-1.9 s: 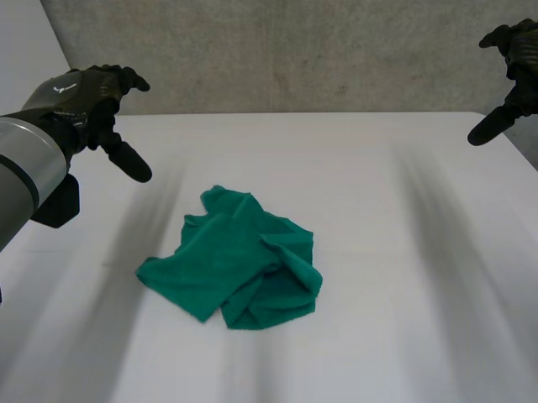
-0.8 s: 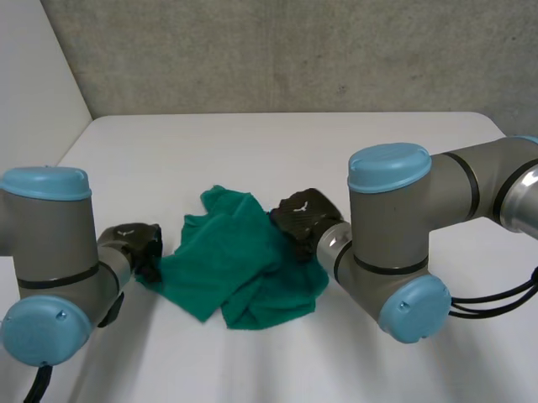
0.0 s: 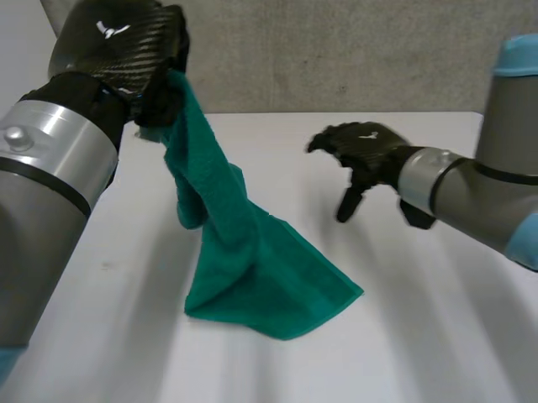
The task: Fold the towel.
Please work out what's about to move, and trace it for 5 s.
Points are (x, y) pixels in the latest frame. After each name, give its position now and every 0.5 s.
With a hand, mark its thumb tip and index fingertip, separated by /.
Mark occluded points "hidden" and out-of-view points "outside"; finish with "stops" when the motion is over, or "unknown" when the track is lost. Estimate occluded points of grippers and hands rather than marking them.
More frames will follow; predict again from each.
green towel: (244, 239) (267, 187) (293, 194) (316, 260) (320, 272) (314, 266) (315, 248) (282, 73) (286, 143) (290, 214) (290, 217)
left robot hand: (164, 118)/(178, 84) (159, 110)/(175, 79) (171, 154)/(187, 126) (184, 233)/(197, 207) (164, 237)/(176, 212) (154, 228)/(165, 204) (149, 213)/(159, 194) outside outside (136, 249)/(144, 225) (123, 241)/(129, 218)
right robot hand: (341, 218)/(308, 149) (357, 168)/(328, 119) (365, 184)/(337, 136) (399, 262)/(362, 200) (443, 278)/(408, 233) (427, 268)/(408, 244) (437, 220)/(415, 200) outside outside (419, 287)/(407, 250) (409, 304)/(393, 268)

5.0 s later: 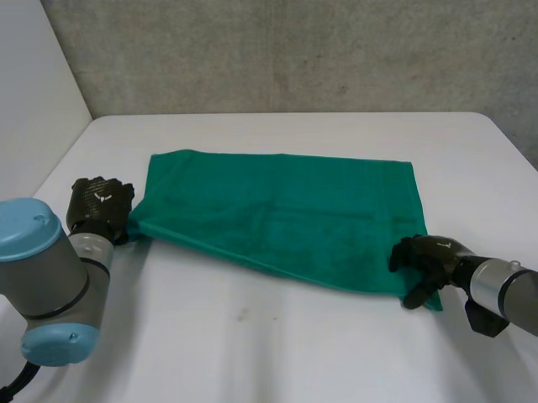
green towel: (290, 217) (288, 214) (287, 214) (286, 215) (286, 217) (289, 205) (300, 235) (289, 129) (274, 162) (273, 216) (277, 211)
left robot hand: (123, 241)/(129, 218) (123, 241)/(129, 218) (119, 257)/(128, 221) (115, 274)/(127, 224) (122, 277)/(134, 231) (100, 237)/(115, 207) (100, 264)/(116, 239) (85, 170)/(98, 141) (107, 207)/(119, 175) (122, 275)/(136, 239) (118, 275)/(134, 245)
right robot hand: (409, 304)/(393, 268) (413, 271)/(401, 255) (428, 266)/(415, 249) (443, 261)/(429, 243) (448, 262)/(433, 243) (476, 229)/(463, 215) (490, 257)/(474, 245) (486, 156)/(471, 138) (458, 185)/(447, 169) (471, 228)/(461, 216) (479, 228)/(471, 216)

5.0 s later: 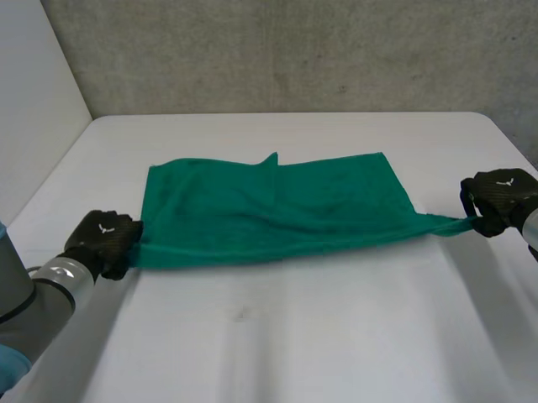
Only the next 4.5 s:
green towel: (277, 211) (311, 254) (311, 230) (307, 222) (306, 221) (306, 221) (359, 229) (389, 236) (363, 236) (337, 237)
left robot hand: (118, 275)/(134, 245) (95, 317)/(126, 283) (139, 225)/(158, 191) (153, 207)/(176, 161) (151, 210)/(172, 151) (156, 229)/(173, 171) (156, 234)/(173, 175) (165, 236)/(184, 174) (195, 238)/(216, 174) (224, 241)/(248, 174)
right robot hand: (479, 228)/(471, 216) (533, 293)/(513, 279) (467, 206)/(451, 186) (451, 192)/(434, 149) (464, 225)/(441, 169) (469, 254)/(453, 216) outside outside outside (430, 258)/(414, 239)

